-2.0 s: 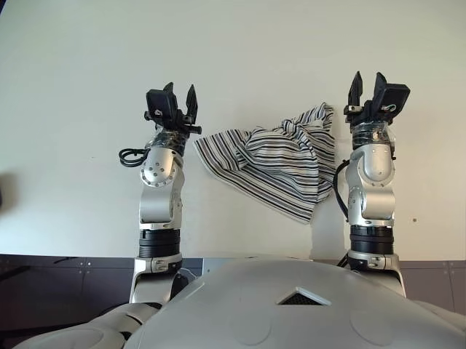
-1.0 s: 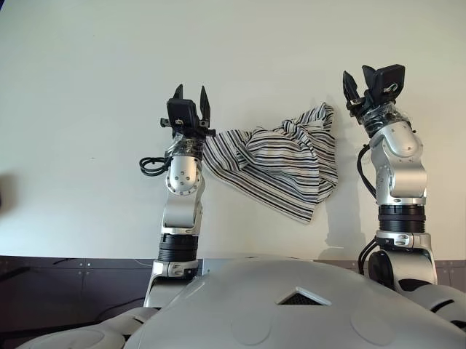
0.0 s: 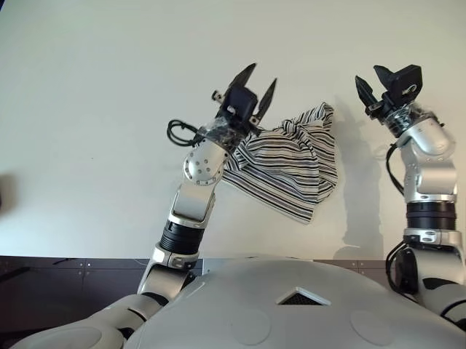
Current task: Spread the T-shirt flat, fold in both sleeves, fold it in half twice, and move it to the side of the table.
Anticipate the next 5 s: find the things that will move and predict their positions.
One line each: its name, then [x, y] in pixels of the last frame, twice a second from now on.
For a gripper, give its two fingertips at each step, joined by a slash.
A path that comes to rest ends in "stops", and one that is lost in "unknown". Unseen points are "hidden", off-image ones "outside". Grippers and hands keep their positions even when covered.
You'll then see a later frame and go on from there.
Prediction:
striped T-shirt: [280, 162] [280, 168] [279, 160] [287, 136] [295, 114] [287, 116] [279, 118] [275, 119] [279, 119] [257, 122] [244, 138]
left gripper: [256, 63]/[277, 78] [278, 145]/[280, 162] [269, 143]/[270, 161] [254, 130]/[256, 150] [226, 127]/[229, 146] [231, 102]/[234, 121] [236, 77]/[238, 96] [249, 89]/[249, 107] [273, 154]/[270, 172] [192, 137]/[191, 156] [183, 147]/[181, 165]
right gripper: [356, 76]/[374, 65] [322, 128]/[327, 110] [331, 121]/[331, 104] [350, 67]/[347, 53] [366, 16]/[362, 5] [338, 51]/[337, 40] [311, 85]/[312, 74] [309, 112]/[311, 102] [347, 127]/[347, 119] [337, 109]/[334, 102] [285, 190]/[284, 183]

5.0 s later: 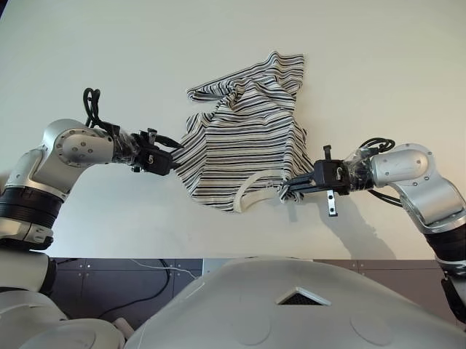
striped T-shirt: [244, 138] [245, 141] [246, 143] [248, 148] [257, 162] [264, 168] [267, 163] [269, 158] [276, 149] [276, 147] [273, 143]
left gripper: [183, 147]/[181, 165] [182, 152]/[178, 170] [180, 157]/[176, 174] [178, 163]/[172, 180] [174, 177]/[168, 194] [185, 186]/[180, 204] [210, 139]/[208, 156] [235, 93]/[236, 109] [243, 76]/[246, 93] [232, 83]/[235, 102] [214, 54]/[224, 74]
right gripper: [285, 190]/[284, 183] [295, 184]/[295, 176] [305, 178]/[305, 170] [319, 176]/[320, 168] [345, 191]/[347, 183] [352, 191]/[354, 182] [334, 148]/[337, 139] [316, 106]/[321, 96] [322, 76]/[327, 66] [338, 56]/[345, 45] [346, 59]/[353, 48]

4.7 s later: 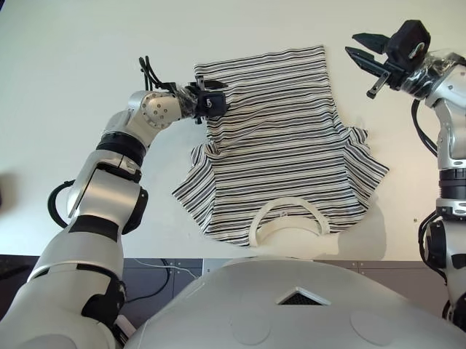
striped T-shirt: [277, 147] [270, 141] [266, 138] stops
left gripper: [228, 86]/[230, 106] [205, 32]/[220, 53] [172, 51]/[194, 65] [149, 152]/[167, 156] [163, 188]/[173, 189] [167, 181]/[172, 184] [167, 169]/[171, 172] [184, 159]/[189, 162] [212, 156]/[217, 161] [215, 147]/[222, 155] [195, 140]/[202, 146]
right gripper: [345, 48]/[352, 36] [346, 66]/[354, 56] [347, 76]/[355, 68] outside outside [464, 105]/[465, 104] [461, 105]/[465, 107] [453, 109]/[460, 111] [439, 114]/[449, 116] [408, 135]/[417, 135] [359, 166]/[366, 165]

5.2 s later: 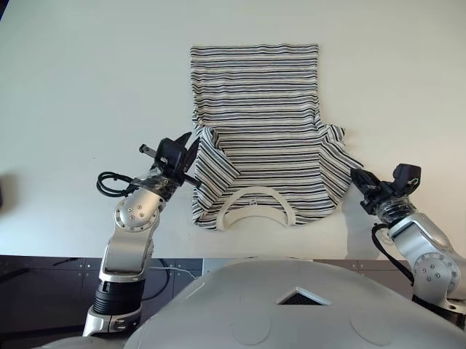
left gripper: [191, 132]/[199, 137] [193, 138]/[201, 143] [200, 134]/[208, 141] [206, 133]/[213, 140] [211, 133]/[218, 141] [216, 134]/[223, 141] [187, 184]/[190, 195] [195, 206]/[194, 218] [207, 209]/[205, 219] [206, 212]/[204, 218] [205, 214]/[203, 218]
right gripper: [351, 169]/[358, 169] [355, 168]/[366, 168] [347, 158]/[355, 157] [336, 154]/[342, 151] [322, 156]/[329, 151] [308, 158]/[316, 150] [333, 192]/[339, 184] [341, 200]/[347, 192] [340, 199]/[346, 190] [341, 203]/[346, 194] [351, 212]/[355, 200]

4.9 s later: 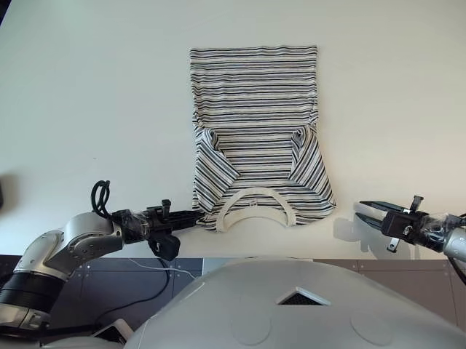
striped T-shirt: [258, 137] [258, 137] [258, 137] [258, 137] [259, 138] [261, 135] [262, 128] [258, 122] [249, 118] [262, 115] [267, 118]
left gripper: [205, 214]/[202, 218] [208, 214]/[205, 218] [206, 214]/[204, 218] [206, 214]/[204, 218] [207, 212]/[205, 217] [205, 173]/[203, 178] [199, 110]/[199, 116] [192, 74]/[196, 80] [184, 78]/[197, 84] [227, 25]/[237, 44] [247, 35]/[254, 57]
right gripper: [355, 213]/[360, 202] [335, 208]/[336, 191] [331, 208]/[331, 192] [328, 204]/[327, 193] [330, 206]/[328, 200] [336, 175]/[335, 169] [343, 120]/[345, 112] [344, 82]/[351, 72] [336, 70]/[352, 59] [322, 88]/[330, 69] [325, 110]/[332, 87]

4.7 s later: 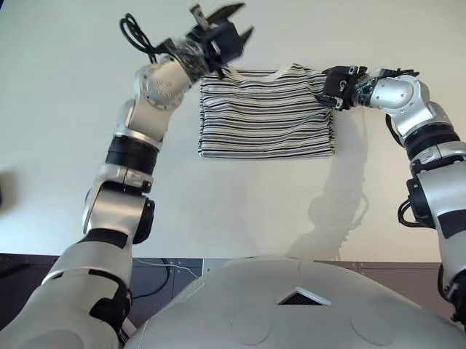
striped T-shirt: [267, 113] [267, 121] [267, 129] [267, 137] [262, 136] [258, 135] stops
left gripper: [245, 4]/[253, 28] [248, 56]/[254, 77] [251, 108]/[254, 126] [255, 160]/[255, 175] [222, 172]/[220, 186] [201, 179]/[198, 193] [221, 175]/[217, 188] [221, 185]/[218, 191] stops
right gripper: [316, 96]/[322, 73] [332, 119]/[339, 96] [348, 142]/[356, 119] [363, 165]/[374, 142] [347, 183]/[352, 161] [333, 194]/[335, 172] [330, 178]/[332, 156] [323, 187]/[323, 167] [310, 198]/[308, 179] [301, 194]/[299, 176] [298, 194]/[292, 176]

